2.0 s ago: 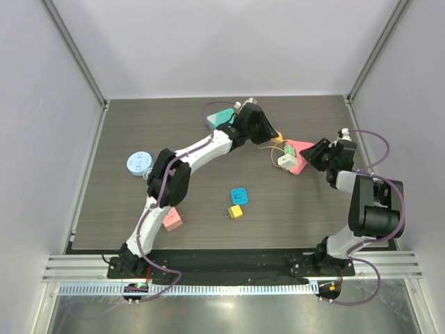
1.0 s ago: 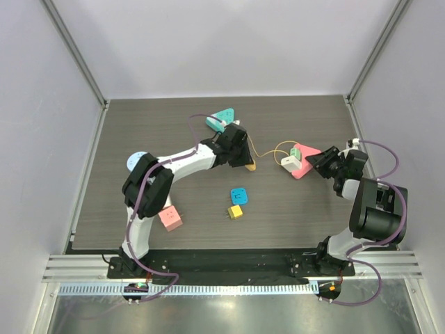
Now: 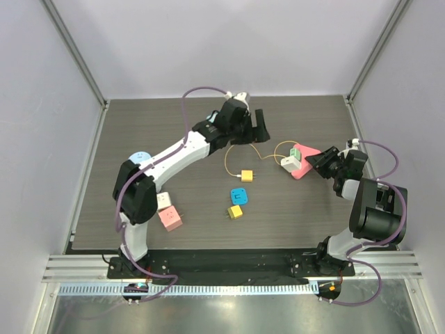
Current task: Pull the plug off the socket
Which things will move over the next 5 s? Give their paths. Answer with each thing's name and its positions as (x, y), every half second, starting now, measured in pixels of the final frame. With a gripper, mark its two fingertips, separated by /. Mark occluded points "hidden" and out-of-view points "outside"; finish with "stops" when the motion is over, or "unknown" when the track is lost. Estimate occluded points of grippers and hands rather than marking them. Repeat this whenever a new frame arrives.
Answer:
green plug: (295, 154) (295, 154) (295, 154) (295, 154) (294, 154) (291, 155) (286, 155) (286, 149) (266, 146) (249, 156) (243, 165)
white plug adapter: (291, 164) (291, 164) (291, 164) (290, 164) (289, 164) (287, 164) (282, 165) (285, 164) (290, 162) stops
robot's left gripper: (249, 140)/(269, 138) (276, 150)/(293, 149) (287, 148)/(301, 146) (290, 153)/(300, 150) (294, 157)/(299, 155) (291, 155)/(296, 153) (284, 155)/(289, 154) (284, 149)/(290, 148) (265, 139)/(270, 137) (245, 155)/(251, 154) (243, 163)/(249, 162)
robot's right gripper: (307, 158)/(311, 162) (307, 158)/(311, 162) (307, 158)/(311, 162) (306, 158)/(310, 162) (304, 158)/(308, 162) (304, 158)/(309, 162) (298, 159)/(302, 163) (301, 159)/(305, 163) (307, 156)/(311, 161) stops

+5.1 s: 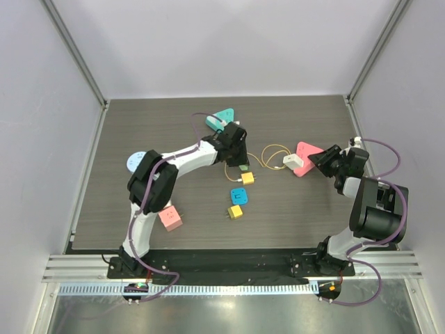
white plug adapter: (293, 161) (293, 161) (293, 161) (293, 162) (293, 162) (293, 162) (292, 163) (289, 165) (283, 161) (257, 159) (220, 181)
robot's left gripper: (242, 164)/(248, 163) (234, 165)/(252, 161) (281, 155)/(300, 154) (277, 168)/(297, 166) (282, 166)/(301, 163) (288, 164)/(301, 161) (290, 164)/(301, 162) (286, 166)/(296, 162) (276, 167)/(287, 163) (256, 161)/(269, 159) (208, 186)/(220, 183)

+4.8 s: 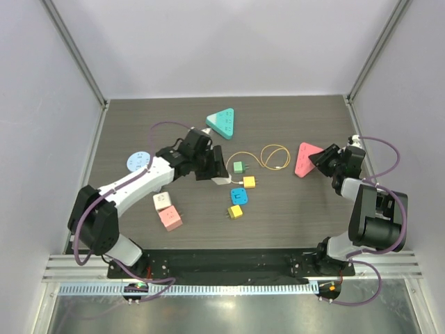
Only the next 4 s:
white plug adapter: (221, 177) (216, 189) (216, 193) stops
pink triangular socket: (307, 158) (307, 158) (307, 158) (307, 158) (309, 155) (317, 135) (313, 129) stops
robot's left gripper: (216, 178)/(228, 176) (210, 194)/(221, 189) (205, 189)/(225, 181) (192, 178)/(213, 172) (184, 186)/(205, 183) (193, 199)/(210, 196) (195, 203)/(212, 199) (195, 208)/(207, 203) (188, 222)/(196, 212)
robot's right gripper: (311, 157)/(316, 162) (311, 157)/(315, 162) (310, 157)/(315, 161) (310, 157)/(315, 161) (313, 158)/(317, 163) (319, 131)/(322, 137) (312, 119)/(322, 134) (320, 113)/(341, 127) (268, 173)/(292, 179)

